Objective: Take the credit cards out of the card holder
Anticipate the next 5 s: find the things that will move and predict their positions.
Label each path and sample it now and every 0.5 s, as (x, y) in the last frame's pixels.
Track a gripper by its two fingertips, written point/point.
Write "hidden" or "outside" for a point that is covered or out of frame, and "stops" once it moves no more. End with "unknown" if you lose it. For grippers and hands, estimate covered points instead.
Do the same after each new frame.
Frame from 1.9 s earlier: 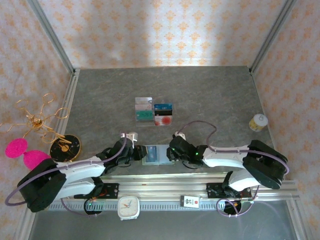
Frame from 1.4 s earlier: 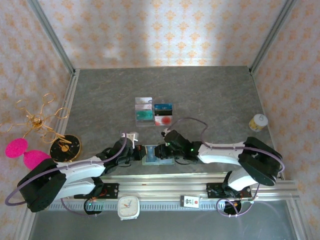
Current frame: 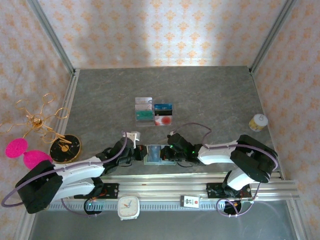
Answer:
blue credit card: (154, 154) (156, 154) (157, 153) (156, 153) (155, 154) (155, 154) (158, 153) (161, 153) (162, 153) (166, 149) (168, 125)
robot's left gripper: (147, 148)/(147, 148) (152, 152)/(152, 152) (151, 151)/(152, 151) (154, 150)/(154, 150) (152, 152)/(152, 152) (153, 152)/(153, 152) (151, 152)/(152, 152) (155, 148)/(155, 148) (156, 153)/(156, 153) (158, 151)/(158, 151) (156, 145)/(161, 146)
robot's right gripper: (161, 154)/(161, 154) (162, 154)/(162, 154) (163, 153)/(166, 153) (162, 153)/(165, 153) (160, 155)/(162, 156) (160, 156)/(161, 156) (165, 154)/(165, 154) (165, 153)/(169, 154) (166, 151)/(169, 152) (166, 149)/(166, 149) (171, 126)/(171, 126)

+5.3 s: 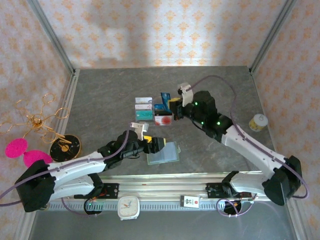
blue credit card: (166, 102) (157, 100) (158, 102) (160, 104) (162, 106) stops
robot's left gripper: (152, 138)/(164, 140) (141, 131)/(154, 131) (132, 129)/(147, 128) (130, 130)/(146, 129) (129, 129)/(145, 127) (130, 129)/(145, 127) (130, 130)/(145, 127) (130, 128)/(144, 125) (126, 133)/(138, 129) (128, 137)/(138, 133) (133, 140)/(140, 137)
robot's right gripper: (169, 102)/(169, 102) (156, 96)/(156, 96) (160, 106)/(160, 106) (163, 105)/(163, 105) (163, 104)/(163, 104) (163, 103)/(163, 103) (164, 105)/(164, 103) (154, 98)/(156, 91) (152, 123)/(158, 120) (152, 154)/(158, 150) (155, 153)/(155, 153)

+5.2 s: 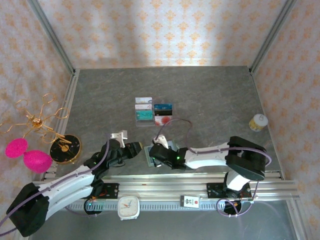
blue credit card: hidden (151, 155) hidden (151, 155) (151, 155) (153, 155) (156, 155) (156, 154) (156, 151) (156, 130) (156, 109)
robot's left gripper: (138, 145)/(141, 144) (149, 151)/(151, 151) (164, 153)/(167, 153) (147, 150)/(147, 150) (147, 152)/(147, 152) (147, 152)/(147, 152) (146, 151)/(146, 151) (152, 153)/(152, 153) (152, 153)/(152, 153) (147, 140)/(155, 140) (136, 136)/(149, 136)
robot's right gripper: (157, 153)/(157, 153) (155, 152)/(159, 151) (168, 144)/(173, 144) (155, 150)/(157, 150) (155, 152)/(157, 152) (156, 154)/(156, 154) (162, 154)/(162, 154) (160, 153)/(163, 154) (164, 149)/(164, 149) (164, 113)/(164, 113) (155, 96)/(155, 96)

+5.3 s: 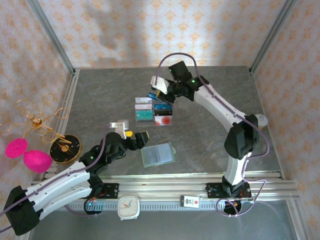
blue credit card: (156, 98) (159, 101) (162, 105) (163, 107) stops
robot's left gripper: (132, 132)/(146, 132) (126, 131)/(142, 130) (126, 130)/(141, 130) (126, 131)/(142, 130) (127, 130)/(141, 128) (128, 136)/(139, 133) (127, 139)/(136, 135) (133, 142)/(138, 141) (144, 152)/(145, 152) (160, 153)/(163, 153) (147, 151)/(148, 150)
robot's right gripper: (158, 96)/(158, 96) (163, 103)/(163, 103) (164, 103)/(164, 103) (164, 107)/(165, 102) (152, 98)/(156, 92) (150, 147)/(156, 142) (145, 156)/(152, 151) (150, 153)/(150, 153) (149, 151)/(153, 150) (163, 139)/(168, 139) (155, 146)/(158, 145)

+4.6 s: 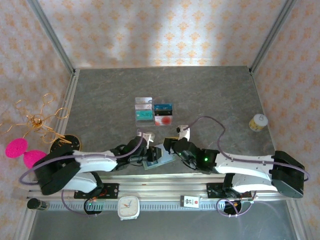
blue credit card: (151, 157) (151, 157) (150, 157) (151, 156) (152, 155) (153, 155) (153, 155) (157, 155) stops
robot's left gripper: (159, 152)/(162, 152) (145, 154)/(146, 153) (144, 154)/(144, 154) (145, 153)/(145, 153) (148, 151)/(149, 151) (151, 155)/(151, 155) (151, 155)/(151, 155) (149, 154)/(150, 154) (154, 149)/(154, 149) (155, 152)/(155, 152) (156, 153)/(156, 153)
robot's right gripper: (166, 139)/(170, 138) (152, 150)/(155, 149) (154, 154)/(156, 154) (156, 154)/(156, 154) (158, 153)/(158, 153) (158, 153)/(158, 153) (159, 153)/(159, 153) (164, 153)/(164, 153) (165, 153)/(165, 153) (162, 152)/(166, 152) (161, 153)/(164, 153)

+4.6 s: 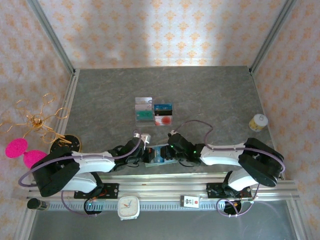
blue credit card: (159, 155) (159, 154) (159, 154) (170, 145) (167, 139) (161, 133) (156, 127) (157, 123) (158, 114) (166, 103) (165, 107)
robot's left gripper: (155, 152)/(155, 152) (156, 153)/(156, 153) (156, 153)/(156, 153) (156, 152)/(156, 152) (148, 132)/(153, 134) (147, 126)/(150, 129) (151, 126)/(152, 128) (152, 126)/(152, 127) (153, 117)/(153, 117) (162, 105)/(162, 105) (162, 104)/(162, 105)
robot's right gripper: (162, 152)/(166, 152) (161, 153)/(164, 153) (161, 153)/(162, 153) (173, 143)/(173, 143) (169, 125)/(169, 125) (166, 120)/(166, 120) (160, 123)/(160, 123) (160, 122)/(160, 122) (164, 121)/(166, 121) (187, 120)/(189, 121) (191, 121)/(192, 122)

